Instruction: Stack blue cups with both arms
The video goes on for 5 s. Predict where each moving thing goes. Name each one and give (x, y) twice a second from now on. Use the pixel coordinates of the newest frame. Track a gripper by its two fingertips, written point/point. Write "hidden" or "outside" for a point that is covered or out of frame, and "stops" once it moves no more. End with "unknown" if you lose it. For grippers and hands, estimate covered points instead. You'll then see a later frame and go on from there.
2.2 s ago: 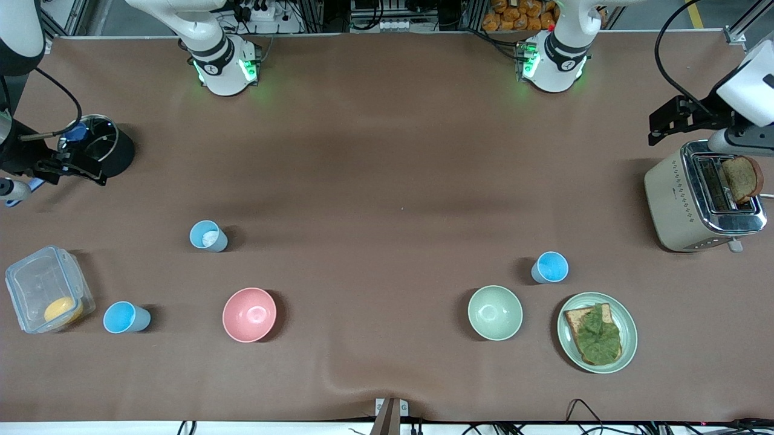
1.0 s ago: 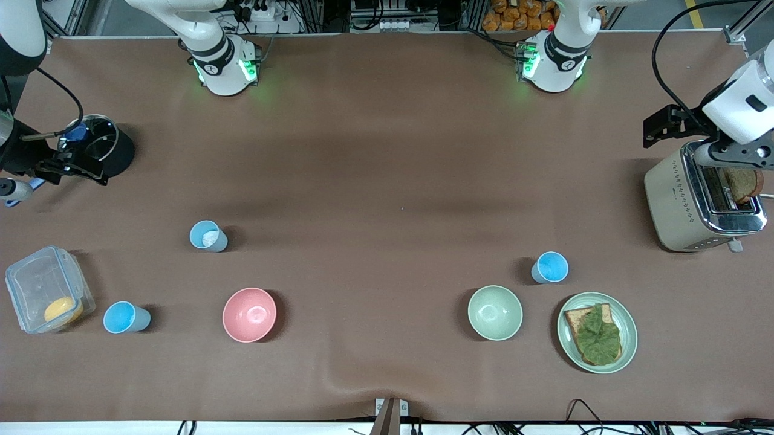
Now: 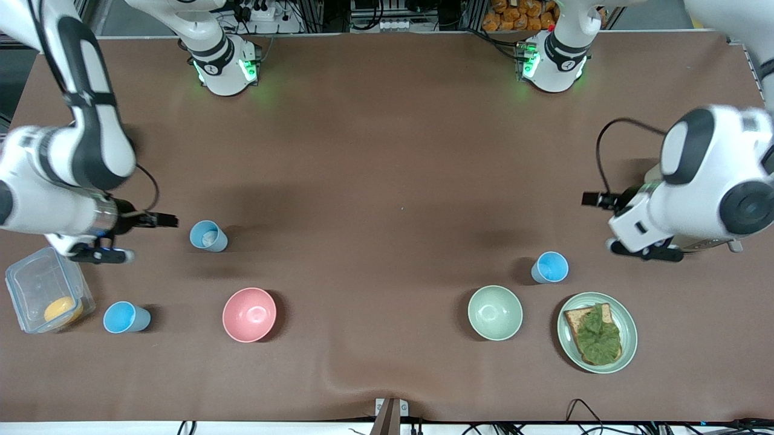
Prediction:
pale blue cup: (208, 236) (208, 236) (208, 236) (233, 223) (265, 207) (338, 210) (366, 216) (382, 222) (388, 225) stops
bright blue cup: (549, 268) (549, 269) (548, 269) (548, 270) (548, 271) (548, 271) (548, 271) (548, 271) (527, 266) (494, 257) (460, 249)
robot's left gripper: (588, 202)/(628, 207) (563, 237)/(598, 242) (553, 249)/(587, 254) (553, 245)/(587, 251) (572, 251)/(610, 256) (554, 274)/(588, 278) (550, 272)/(583, 277) (542, 274)/(574, 278) (554, 279)/(562, 280) (554, 286)/(556, 286) (476, 257)/(477, 257)
robot's right gripper: (141, 222)/(175, 223) (173, 232)/(204, 234) (192, 232)/(206, 232) (201, 227)/(202, 227) (241, 207)/(242, 207) (327, 209)/(329, 209) (378, 220)/(379, 220) (368, 219)/(386, 224) (285, 202)/(320, 205) (171, 200)/(209, 195) (145, 209)/(182, 206)

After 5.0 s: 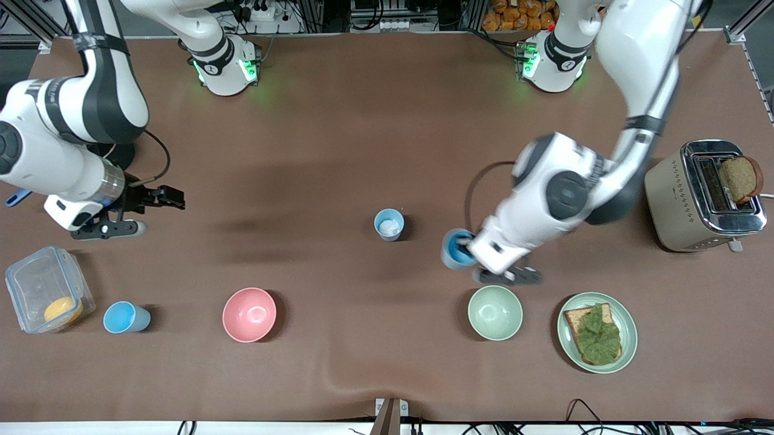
bright blue cup: (458, 249) (405, 211) (389, 202) (391, 208) (389, 212) (388, 217) stops
robot's left gripper: (471, 254)/(473, 254) (398, 201)/(400, 201) (404, 206)/(406, 206) (403, 209)/(404, 208) (400, 212)/(401, 212) (400, 217)/(401, 216) (392, 224)/(412, 220) (418, 244)/(455, 236) (498, 210)/(544, 207) (590, 178)/(642, 174) (661, 148)/(714, 144)
robot's right gripper: (144, 209)/(181, 205) (78, 162)/(120, 160) (27, 146)/(75, 146) (31, 163)/(79, 161) (39, 171)/(86, 169) (33, 169)/(81, 167) (32, 165)/(81, 162) stops

